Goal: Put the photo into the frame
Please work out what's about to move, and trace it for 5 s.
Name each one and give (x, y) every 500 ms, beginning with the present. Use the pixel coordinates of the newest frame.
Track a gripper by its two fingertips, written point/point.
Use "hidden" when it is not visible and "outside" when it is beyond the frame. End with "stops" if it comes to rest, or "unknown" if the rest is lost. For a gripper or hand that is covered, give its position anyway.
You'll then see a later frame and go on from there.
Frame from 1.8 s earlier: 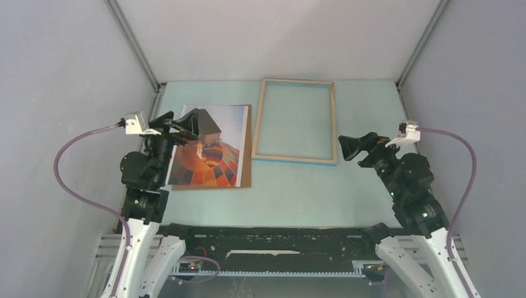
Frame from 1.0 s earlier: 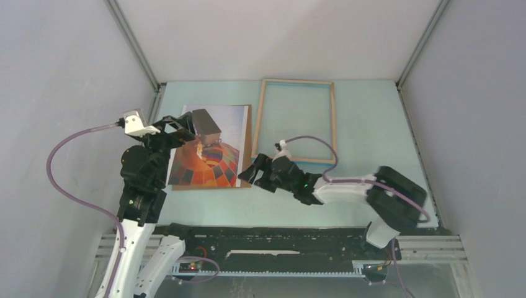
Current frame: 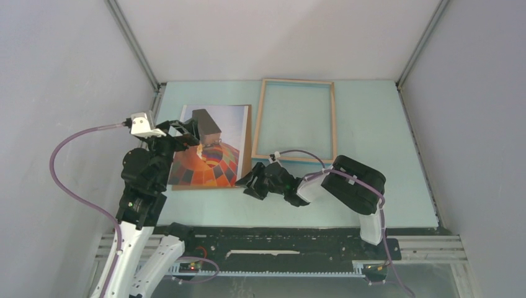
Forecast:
robot's left gripper: (170, 120)/(195, 116) (171, 120)/(196, 116) (171, 120)/(196, 116) (177, 119)/(201, 116) (183, 119)/(207, 116) stops
robot's right gripper: (237, 182)/(244, 190) (235, 180)/(241, 185) (236, 170)/(238, 172) (242, 166)/(242, 166) (265, 183)/(265, 183) (266, 188)/(271, 190) (262, 168)/(265, 171) (255, 164)/(258, 166) (261, 165)/(267, 168) (257, 166)/(261, 169) (251, 160)/(253, 161)

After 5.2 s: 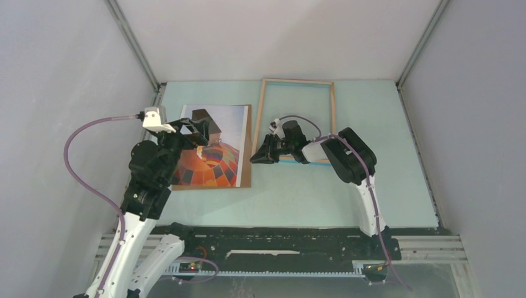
robot's left gripper: (183, 119)/(207, 117) (184, 119)/(208, 117) (191, 119)/(213, 115) (197, 162)/(214, 148) (199, 176)/(214, 161) (200, 174)/(214, 160) (200, 172)/(215, 158) (197, 166)/(212, 153) (207, 135)/(223, 125) (222, 136)/(237, 127) (228, 134)/(242, 124)
robot's right gripper: (251, 160)/(252, 161) (256, 158)/(256, 158) (284, 175)/(284, 175) (282, 174)/(282, 174) (276, 170)/(279, 173) (271, 164)/(275, 168) (268, 164)/(271, 166) (275, 158)/(275, 158) (303, 131)/(303, 131) (311, 119)/(311, 119) (317, 116)/(317, 116)

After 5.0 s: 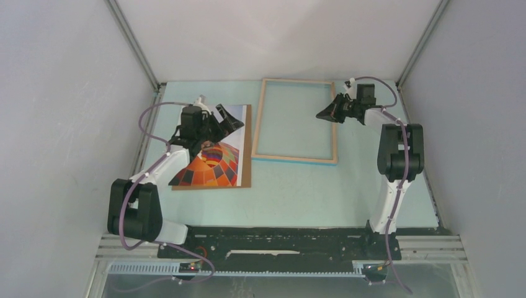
robot's left gripper: (228, 134)/(242, 124) (228, 133)/(242, 123) (229, 134)/(243, 125) (236, 135)/(249, 125) (245, 136)/(256, 123) (250, 137)/(260, 124) (254, 144)/(264, 131) (255, 138)/(265, 125) (255, 140)/(265, 127) (259, 136)/(266, 126) (260, 134)/(265, 127)
robot's right gripper: (318, 116)/(318, 116) (322, 114)/(322, 114) (322, 109)/(322, 109) (321, 108)/(321, 108) (325, 104)/(325, 104) (323, 109)/(323, 109) (323, 108)/(323, 108) (323, 108)/(323, 108) (323, 107)/(323, 107) (322, 111)/(322, 111) (322, 119)/(322, 119)

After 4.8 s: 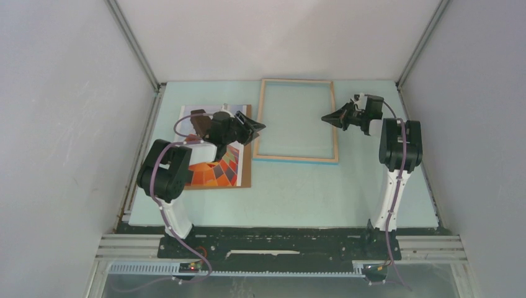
robot's left gripper: (260, 133)/(265, 126) (261, 136)/(265, 130) (263, 136)/(266, 131) (263, 137)/(267, 132) (263, 139)/(267, 134) (263, 139)/(267, 134) (262, 142)/(268, 133) (246, 145)/(258, 135) (247, 142)/(258, 132) (248, 144)/(259, 134) (247, 140)/(259, 129)

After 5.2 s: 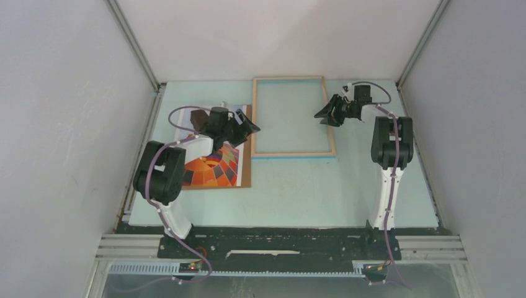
robot's left gripper: (247, 139)/(259, 129) (259, 124)/(275, 118) (258, 130)/(275, 126) (258, 127)/(275, 123) (259, 120)/(276, 115) (258, 119)/(275, 115) (245, 123)/(264, 119) (219, 140)/(237, 134) (219, 146)/(238, 141) (219, 146)/(238, 141) (214, 146)/(232, 140)
robot's right gripper: (315, 116)/(320, 122) (314, 115)/(321, 122) (313, 116)/(321, 122) (312, 115)/(323, 121) (314, 117)/(327, 122) (318, 114)/(332, 117) (319, 122)/(333, 128) (309, 131)/(323, 135) (318, 135)/(331, 139) (317, 140)/(330, 145) (319, 147)/(331, 152)

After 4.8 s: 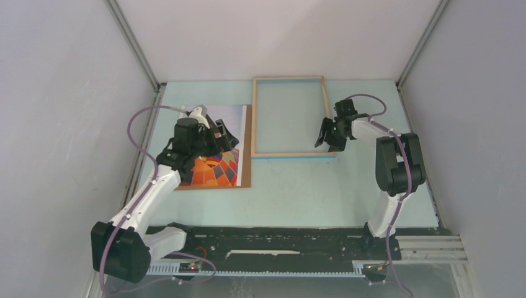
wooden picture frame: (291, 116) (300, 123) stops
robot's left gripper: (218, 146)/(237, 140) (197, 151)/(213, 138) (178, 154)/(192, 139) (161, 149)/(178, 137) (160, 151)/(177, 140) (168, 153)/(182, 142) (171, 151)/(183, 139) (171, 147)/(182, 135) (174, 149)/(182, 138) (176, 148)/(179, 144) (176, 146)/(176, 146)
robot's right gripper: (318, 146)/(330, 150) (328, 155)/(341, 160) (269, 141)/(283, 144) (227, 154)/(238, 156) (233, 154)/(243, 156) (233, 154)/(243, 155) (233, 154)/(243, 155) (233, 155)/(242, 156) (233, 155)/(242, 156) (232, 155)/(242, 156) (237, 153)/(249, 155)

